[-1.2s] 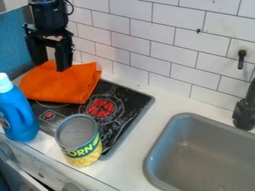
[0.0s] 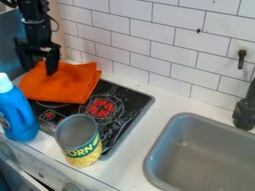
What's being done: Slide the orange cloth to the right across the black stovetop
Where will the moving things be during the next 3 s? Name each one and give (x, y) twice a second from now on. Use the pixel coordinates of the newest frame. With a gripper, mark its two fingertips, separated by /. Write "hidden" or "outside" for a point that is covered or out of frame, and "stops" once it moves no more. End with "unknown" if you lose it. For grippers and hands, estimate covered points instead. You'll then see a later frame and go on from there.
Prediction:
folded orange cloth: (61, 82) (61, 82) (61, 82) (69, 84) (84, 88) (92, 93) (94, 95)
black robot gripper: (28, 71)/(50, 75) (29, 80)/(52, 84) (30, 88)/(53, 92) (41, 92)/(63, 95) (59, 97)/(82, 99) (71, 106)/(93, 107) (76, 112)/(98, 113)

